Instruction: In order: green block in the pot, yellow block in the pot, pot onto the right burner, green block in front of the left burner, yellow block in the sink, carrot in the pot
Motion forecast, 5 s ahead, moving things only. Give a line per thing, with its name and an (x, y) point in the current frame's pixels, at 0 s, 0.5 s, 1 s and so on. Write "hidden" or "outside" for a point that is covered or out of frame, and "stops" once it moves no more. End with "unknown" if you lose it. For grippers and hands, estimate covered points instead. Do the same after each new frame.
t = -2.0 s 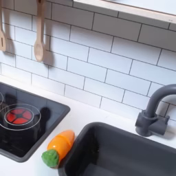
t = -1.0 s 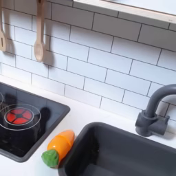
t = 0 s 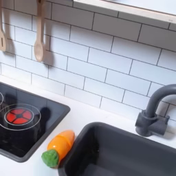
steel pot: hidden hidden (1, 106) (2, 111) (3, 113) (5, 114) (8, 114) (12, 115) (13, 117) (14, 119) (15, 119)
green block: hidden hidden hidden hidden hidden hidden (2, 109) (4, 111) (6, 113) (6, 115) (6, 116)
yellow hexagonal block: hidden hidden hidden hidden (3, 105) (6, 107) (15, 110) (24, 113) (26, 115) (27, 117) (27, 117)
gripper: outside outside outside (1, 101) (11, 104) (19, 108) (27, 111) (37, 113) (38, 117) (39, 118) (40, 107)

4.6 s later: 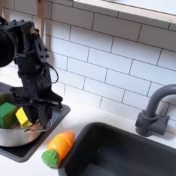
green block: (6, 116) (6, 116) (6, 116) (6, 116) (6, 116) (6, 116) (5, 117) (5, 117) (5, 117) (3, 118) (2, 118)
gripper: (39, 116) (40, 105) (28, 98) (15, 93) (8, 94) (4, 95) (1, 102) (1, 109) (0, 114) (0, 117) (1, 117)

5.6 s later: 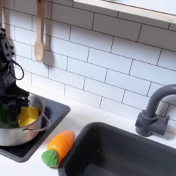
green block: (5, 114) (6, 102) hidden hidden hidden hidden hidden hidden hidden hidden hidden
gripper: (4, 111) (6, 101) (3, 87) outside outside outside outside outside outside outside outside

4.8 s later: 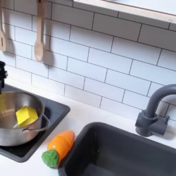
yellow hexagonal block: (27, 117) (27, 117) (27, 117) (27, 117) (27, 117) (27, 117) (27, 117) (27, 117) (24, 118) (17, 119) (16, 119)
gripper: outside outside (5, 102) (17, 105) (16, 103) (14, 103) (14, 107) (16, 112) (15, 114) (13, 118) (14, 118)

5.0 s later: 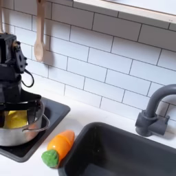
yellow hexagonal block: (16, 119) (15, 119) (15, 116) (16, 106) (24, 95) (39, 91) (60, 99) (79, 118) (99, 136) (113, 145) (121, 151)
gripper: (14, 118) (13, 119) (13, 117) (15, 103) (20, 92) (36, 84) (60, 92) (79, 112) (99, 130) (115, 142) (120, 147)

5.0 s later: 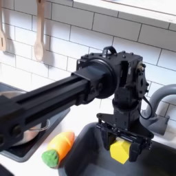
yellow hexagonal block: (121, 151) (125, 165) (127, 173) stops
toy carrot: (59, 149) (59, 149) (59, 149) (59, 149) (59, 149) (59, 149) (59, 149) (59, 149) (59, 149) (56, 148) (57, 140)
gripper: (120, 147) (120, 146) (108, 137) (88, 119) (67, 120) (54, 129) (55, 135) (54, 139) (54, 143) (55, 143) (56, 140)

